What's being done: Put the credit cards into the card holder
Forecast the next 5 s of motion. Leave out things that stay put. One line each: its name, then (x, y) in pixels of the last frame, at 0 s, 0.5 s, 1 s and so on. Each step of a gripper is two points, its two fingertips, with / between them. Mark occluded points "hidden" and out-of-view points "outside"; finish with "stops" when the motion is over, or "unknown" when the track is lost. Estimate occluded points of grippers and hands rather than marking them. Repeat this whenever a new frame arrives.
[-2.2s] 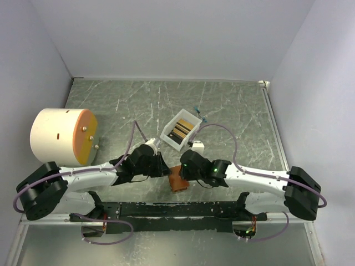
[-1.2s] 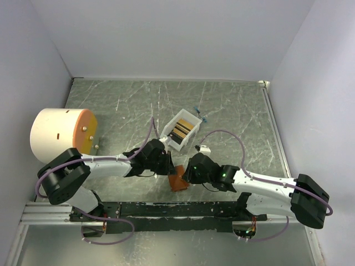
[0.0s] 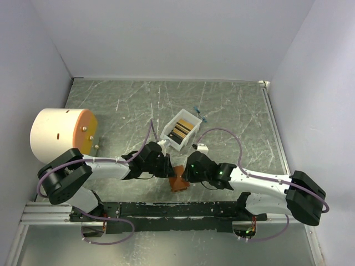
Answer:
robot's right gripper: (182, 176)/(185, 176) (182, 176)/(184, 176) (183, 176)/(186, 177) (182, 175)/(184, 175) (180, 167)/(184, 168) (184, 176)/(189, 175) (181, 180)/(186, 179) (181, 180)/(185, 179) (179, 175)/(184, 174) (183, 173)/(186, 173) (182, 178)/(185, 178)

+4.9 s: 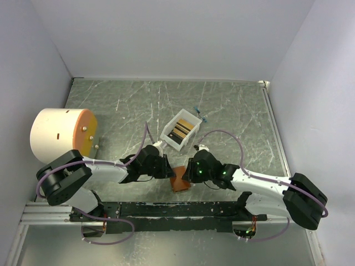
robot's left gripper: (174, 175)/(175, 175) (174, 175)/(176, 175) (174, 175)/(176, 175) (174, 175)/(176, 176) (175, 175)/(176, 176) (175, 175)/(176, 176) (175, 176)/(177, 176) (175, 176)/(177, 176) (175, 176)/(177, 176) (174, 176)/(176, 176) (160, 152)/(175, 153)
robot's right gripper: (182, 178)/(185, 178) (182, 177)/(184, 177) (181, 176)/(183, 176) (183, 170)/(186, 170) (185, 175)/(187, 175) (183, 175)/(185, 175) (182, 176)/(184, 176) (182, 176)/(184, 176) (182, 177)/(183, 176) (180, 176)/(182, 176) (172, 160)/(191, 157)

